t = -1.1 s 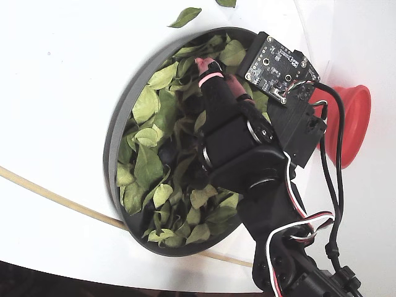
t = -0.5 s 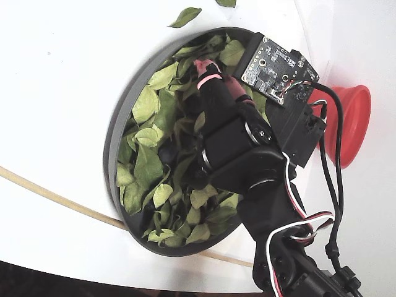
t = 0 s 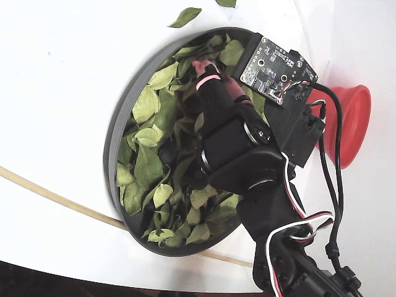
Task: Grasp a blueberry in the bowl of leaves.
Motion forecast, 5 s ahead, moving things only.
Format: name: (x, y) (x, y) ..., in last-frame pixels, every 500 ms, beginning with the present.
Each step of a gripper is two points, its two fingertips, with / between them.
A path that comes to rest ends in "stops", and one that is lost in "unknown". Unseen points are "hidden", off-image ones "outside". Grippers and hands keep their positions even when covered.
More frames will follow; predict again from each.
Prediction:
black gripper with pink fingertips: (196, 62)/(215, 77) (196, 66)/(215, 80) (192, 73)/(212, 85) (193, 81)/(212, 92) (195, 86)/(214, 96) (191, 89)/(210, 100) (186, 92)/(204, 102) (174, 100)/(194, 109) (173, 97)/(194, 107) (175, 93)/(197, 103) (176, 92)/(197, 102)

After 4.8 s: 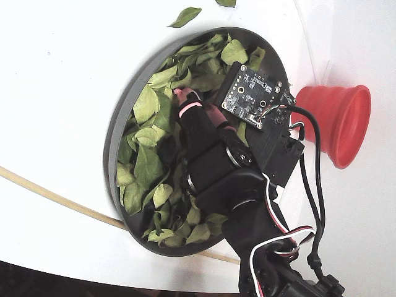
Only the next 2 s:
black gripper with pink fingertips: (176, 90)/(198, 101) (174, 93)/(194, 104) (177, 95)/(196, 105) (179, 96)/(198, 106) (182, 98)/(200, 108)

